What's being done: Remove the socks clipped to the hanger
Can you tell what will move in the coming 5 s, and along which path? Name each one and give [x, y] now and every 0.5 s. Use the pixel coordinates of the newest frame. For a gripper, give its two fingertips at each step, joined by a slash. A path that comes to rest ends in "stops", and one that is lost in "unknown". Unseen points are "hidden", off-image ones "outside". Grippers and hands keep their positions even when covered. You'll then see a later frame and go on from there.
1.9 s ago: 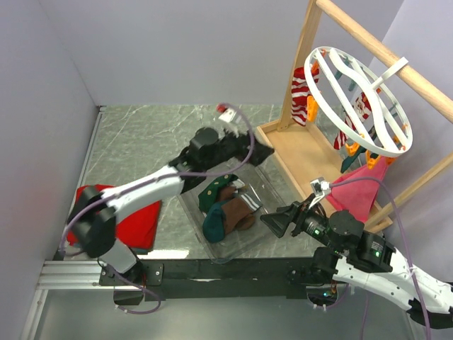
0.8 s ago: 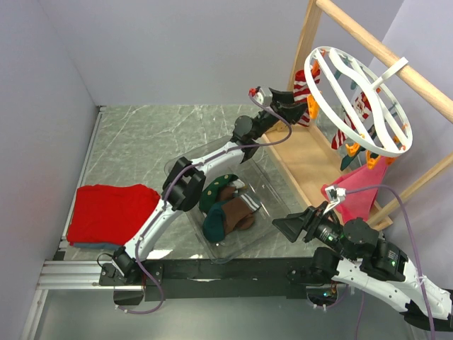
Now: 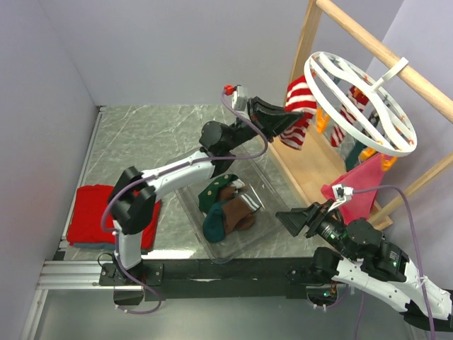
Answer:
white round clip hanger: [362, 104] [369, 109] [374, 112] [375, 112] [376, 112] [376, 113] [376, 113] [376, 113] [376, 113] [373, 112] [369, 111]
red and white striped sock: [299, 113] [300, 137] [302, 151] [304, 154] [305, 157] [302, 159] [297, 163] [297, 163] [297, 163] [290, 189] [281, 222]
red and white striped sock: [350, 114] [336, 117] [333, 118] [332, 118] [329, 117] [327, 118] [326, 122] [324, 123] [325, 123] [322, 122] [319, 120]
teal reindeer sock: [360, 142] [343, 135] [342, 132] [343, 131] [339, 129] [339, 129] [342, 130] [333, 131] [336, 130] [336, 129] [335, 127]
dark green sock with white cuff: [363, 149] [358, 140] [362, 134] [365, 132] [364, 131] [361, 132] [356, 134] [357, 135] [358, 134] [353, 134] [347, 133]
pink cloth: [357, 186] [359, 178] [361, 174] [360, 174] [360, 174] [359, 174] [359, 174] stops
robot's left gripper: [304, 114]/[304, 115] [312, 149]/[313, 149] [312, 158]/[313, 159] [315, 165]/[315, 165] [316, 168]/[317, 168] [312, 158]/[319, 165] [302, 114]/[312, 123] [316, 118]/[321, 123] [319, 110]/[322, 115] [323, 110]/[323, 110] [313, 113]/[320, 119]
robot's right gripper: [275, 211]/[289, 208] [285, 197]/[297, 192] [284, 183]/[302, 182] [288, 177]/[300, 175] [281, 178]/[292, 177] [287, 180]/[287, 180] [283, 186]/[283, 186] [282, 188]/[282, 188] [282, 189]/[282, 189] [281, 191]/[281, 191] [269, 200]/[269, 200]

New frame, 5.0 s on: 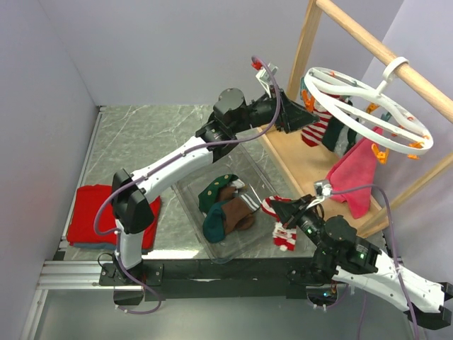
red and white striped sock: [281, 222] [262, 212] [246, 204] [241, 200] stops
red and white striped sock: [319, 120] [328, 123] [318, 121] [319, 121] [318, 121] [321, 120] [321, 120] [321, 120] [321, 120] [323, 117] [324, 116]
teal reindeer sock: [335, 127] [341, 136] [335, 133] stops
dark green sock with white cuff: [347, 133] [352, 141] stops
robot's left gripper: [313, 113]/[320, 119] [262, 120]/[274, 130] [215, 135]/[231, 145] [222, 153]/[236, 162] [227, 164]/[240, 173] [225, 167]/[237, 177] [221, 164]/[235, 175] [222, 165]/[235, 176] [224, 167]/[237, 178] [225, 168]/[237, 180] [227, 170]/[240, 181]
robot's right gripper: [269, 200]/[269, 200] [251, 205]/[251, 205] [222, 203]/[239, 195] [259, 177]/[277, 179] [291, 158]/[309, 169] [291, 127]/[312, 137] [297, 119]/[312, 126] [307, 119]/[307, 119] [299, 133]/[304, 135] [303, 121]/[325, 132] [307, 114]/[324, 122]

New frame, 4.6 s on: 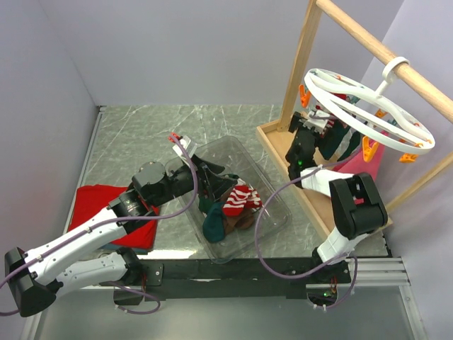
white round clip hanger: [369, 110] [369, 110] [369, 110] [370, 111] [373, 112] [378, 114] stops
red and white striped sock: [324, 116] [324, 116] [324, 119] [313, 130] [306, 138] [299, 147] [298, 151] [299, 152] [299, 152] [298, 160] [290, 182]
teal reindeer sock: [335, 135] [335, 135] [338, 137] [334, 133] [330, 136] [326, 141] [323, 142] stops
robot's left gripper: [225, 168]/[237, 180] [227, 170]/[240, 181] [228, 170]/[240, 181] [229, 171]/[241, 183] [240, 172]/[250, 183] [278, 131]/[291, 141] [293, 123]/[303, 128] [293, 95]/[298, 96] [308, 97]/[312, 97] [322, 104]/[325, 106] [323, 101]/[323, 102]
robot's right gripper: [304, 118]/[326, 128] [315, 114]/[322, 117] [312, 126]/[312, 126] [296, 147]/[296, 147] [287, 158]/[287, 158] [278, 172]/[278, 172] [280, 175]/[280, 175] [281, 177]/[281, 177] stops

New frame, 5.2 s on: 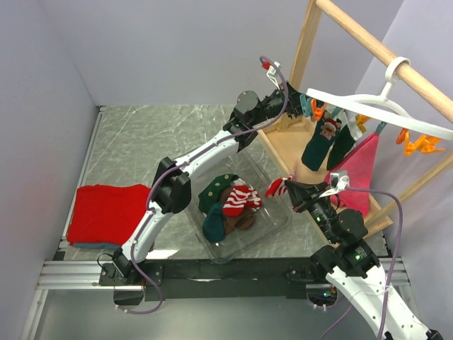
red and white striped sock: [287, 189] [266, 199] [253, 204] [246, 213] [248, 219] stops
teal reindeer sock: [321, 143] [322, 143] [316, 144] [318, 145] [316, 145] [316, 147] [316, 146] [315, 145] [312, 147] [309, 151] [305, 157]
robot's left gripper: [324, 103]/[324, 104] [323, 105]/[323, 105] [322, 106]/[323, 106] [322, 106]/[323, 106] [322, 106]/[322, 106] [322, 107]/[322, 107] [321, 107]/[322, 107] [322, 107]/[322, 107] [321, 107]/[322, 107] [318, 107]/[321, 108] [312, 115]/[316, 117]
robot's right gripper: [284, 180]/[284, 180] [264, 189]/[264, 189] [252, 198]/[252, 198] [238, 212]/[239, 211] [249, 197]/[263, 191] [304, 161]/[320, 171] [303, 156]/[324, 166] [304, 148]/[324, 156] [306, 146]/[309, 147] [302, 155]/[302, 155] [298, 161]/[298, 161]

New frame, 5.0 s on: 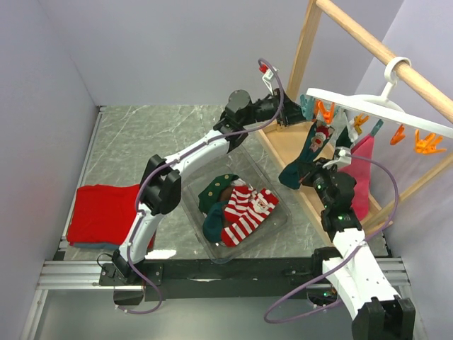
teal reindeer sock: [305, 157] [305, 159] [304, 164] [303, 170] [303, 171] [303, 171] [302, 172] [302, 173] [301, 173] [299, 176] [295, 186]
dark green sock with white cuff: [343, 144] [343, 144] [339, 147] [335, 150] [332, 150] [332, 150] [333, 151] [332, 151] [331, 151] [330, 151] [328, 151]
robot's left gripper: [312, 114]/[315, 116] [307, 117]/[308, 118] [323, 127]/[324, 127] [329, 124]/[329, 123] [334, 121]/[333, 118] [334, 121]/[333, 117] [330, 121]/[328, 117] [333, 119]/[330, 115] [334, 120]/[331, 115] [329, 120]/[326, 116] [328, 117]/[326, 115]
robot's right gripper: [297, 162]/[297, 162] [296, 165]/[296, 165] [297, 170]/[297, 170] [297, 176]/[297, 176] [296, 177]/[296, 177] [296, 178]/[296, 178] [296, 178]/[296, 178] [296, 178]/[296, 178] [295, 179]/[295, 179] [293, 180]/[293, 180] [292, 184]/[292, 184]

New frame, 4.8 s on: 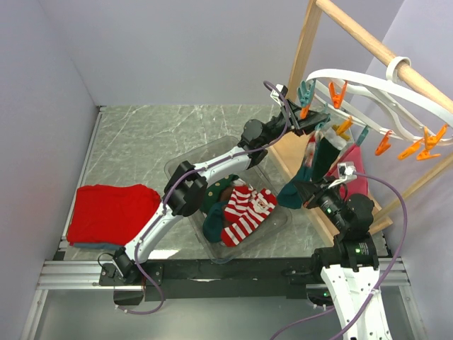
white round clip hanger: [382, 107] [382, 110] [377, 113] stops
teal reindeer sock: [297, 178] [292, 198] [287, 198] [274, 200] [245, 207] [254, 208] [251, 216] stops
dark green sock with white cuff: [327, 152] [328, 149] [351, 131] [362, 130] [358, 130] [357, 130] stops
pink cloth: [350, 178] [350, 176] [353, 167] [354, 166] [350, 168] [349, 169] [349, 169] [349, 169] [350, 168] [353, 167] [355, 161]
robot's left gripper: [329, 119]/[327, 116] [328, 116]/[327, 114] [318, 124]/[322, 121] [285, 141]/[292, 139] [231, 133]/[244, 135] [212, 148]/[226, 151] [219, 157]/[232, 160] [207, 153]/[221, 155] [207, 156]/[222, 158] [211, 161]/[225, 163] [217, 167]/[230, 171]
robot's right gripper: [293, 181]/[293, 181] [291, 185]/[291, 185] [286, 186]/[286, 186] [275, 188]/[275, 188] [240, 197]/[240, 197] [231, 195]/[249, 191] [234, 199]/[249, 194] [237, 201]/[257, 197] [239, 195]/[261, 191] [303, 158]/[319, 169] [325, 134]/[340, 147]

